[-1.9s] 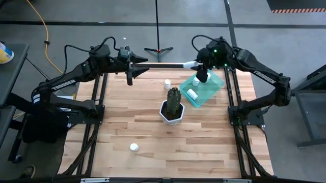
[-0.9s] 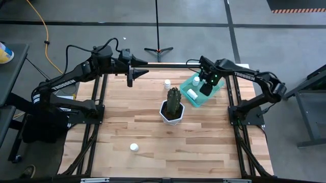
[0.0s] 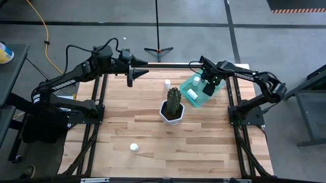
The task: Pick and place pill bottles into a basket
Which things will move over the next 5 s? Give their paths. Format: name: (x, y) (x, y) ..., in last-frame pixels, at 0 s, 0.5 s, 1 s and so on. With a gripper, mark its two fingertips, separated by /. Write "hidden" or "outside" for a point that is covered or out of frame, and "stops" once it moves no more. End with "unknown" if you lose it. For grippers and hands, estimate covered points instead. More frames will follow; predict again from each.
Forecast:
robot's left gripper: (147, 63)/(149, 71) (147, 64)/(149, 71) (147, 64)/(149, 71) (147, 64)/(149, 71) (148, 64)/(149, 72) (147, 65)/(149, 73) (152, 66)/(154, 73) (162, 71)/(162, 79) (166, 75)/(165, 82) stops
robot's right gripper: (209, 88)/(211, 84) (214, 87)/(216, 83) (213, 87)/(217, 83) (211, 84)/(216, 78) (206, 66)/(209, 57) (204, 82)/(204, 76) (207, 82)/(208, 78) (207, 82)/(207, 78) (206, 91)/(205, 86) (205, 92)/(205, 91) (205, 90)/(205, 90)

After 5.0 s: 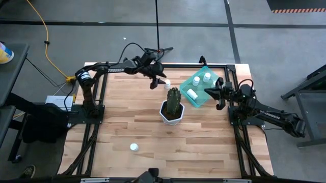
white pill bottle: (167, 84) (167, 84) (167, 84) (167, 84) (167, 84) (168, 84) (167, 77) (167, 63) (170, 55) (173, 55) (175, 53)
robot's left gripper: (166, 78)/(165, 84) (167, 79)/(166, 85) (168, 78)/(167, 86) (169, 80)/(168, 88) (168, 82)/(168, 88) (169, 80)/(169, 85) (168, 75)/(169, 80) (166, 58)/(167, 63) (169, 51)/(169, 55) (172, 50)/(172, 54) (173, 49)/(173, 53)
robot's right gripper: (205, 90)/(205, 90) (205, 90)/(205, 90) (205, 89)/(205, 89) (205, 88)/(205, 87) (205, 88)/(205, 88) (205, 88)/(205, 88) (205, 88)/(205, 88) (208, 82)/(208, 80) (204, 78)/(207, 66) (185, 67)/(190, 55) (177, 64)/(182, 52)

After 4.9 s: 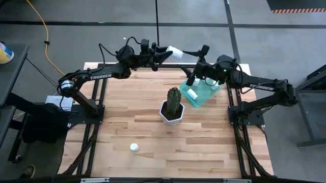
white pill bottle: (175, 53) (176, 54) (177, 55) (177, 56) (177, 57) (178, 58) (178, 57) (178, 57) (178, 57) (183, 58) (190, 64)
robot's left gripper: (172, 49)/(172, 52) (174, 50)/(174, 54) (175, 53)/(175, 56) (175, 53)/(176, 56) (175, 53)/(176, 57) (175, 53)/(176, 57) (175, 53)/(176, 56) (175, 53)/(176, 56) (175, 53)/(176, 57) (170, 50)/(170, 56) (149, 63)/(148, 67)
robot's right gripper: (177, 64)/(182, 52) (177, 63)/(183, 51) (177, 64)/(182, 51) (177, 62)/(180, 55) (177, 62)/(179, 55) (175, 64)/(180, 53) (176, 63)/(181, 52) (175, 62)/(179, 54) (176, 61)/(179, 54) (179, 61)/(182, 54) (190, 69)/(192, 63)

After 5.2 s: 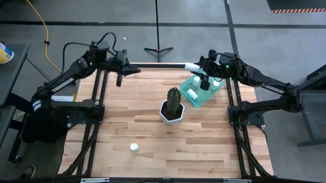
white pill bottle: (192, 67) (202, 67) (208, 68) (210, 72) hidden hidden hidden hidden hidden hidden (207, 93)
robot's left gripper: (140, 71)/(140, 72) (128, 76)/(128, 77) (126, 90)/(126, 91) (125, 92)/(125, 93) (125, 93)/(125, 94) stops
robot's right gripper: (191, 71)/(193, 65) (200, 71)/(202, 65) (206, 70)/(209, 65) (210, 77)/(212, 72) (205, 82)/(208, 78) (205, 90)/(208, 86) (207, 93)/(210, 89) (209, 95)/(211, 91) (209, 96)/(212, 90) (203, 84)/(205, 81) (196, 83)/(196, 80)

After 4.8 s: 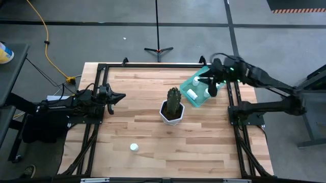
robot's left gripper: (126, 95)/(126, 96) (126, 94)/(126, 97) (126, 94)/(126, 96) (123, 90)/(122, 95) (137, 99)/(134, 106) (135, 123)/(131, 128) (133, 134)/(132, 140) (134, 135)/(133, 140) (136, 139)/(134, 147) (136, 140)/(133, 153) (136, 141)/(134, 153)
robot's right gripper: (198, 80)/(198, 76) (197, 97)/(197, 96) (203, 103)/(203, 103) (203, 100)/(203, 100) stops

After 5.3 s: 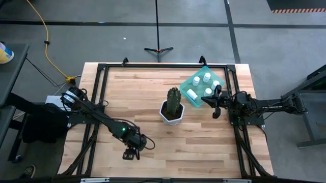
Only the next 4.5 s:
white pill bottle: hidden hidden hidden (157, 121) (169, 116) (176, 116) (180, 116) (182, 116) stops
robot's left gripper: (136, 142)/(134, 152) (137, 142)/(135, 150) (133, 137)/(133, 145) (159, 118)/(159, 126) (171, 111)/(172, 120) (180, 112)/(180, 121) (182, 112)/(182, 121) (184, 111)/(184, 120) (185, 110)/(185, 120) (186, 113)/(186, 122)
robot's right gripper: (201, 98)/(201, 98) (201, 98)/(201, 98) (201, 98)/(201, 98) (203, 100)/(202, 98) (204, 104)/(201, 102) (206, 107)/(201, 107) (200, 114)/(196, 112) (196, 114)/(192, 112) (189, 117)/(185, 114) (190, 115)/(185, 113)

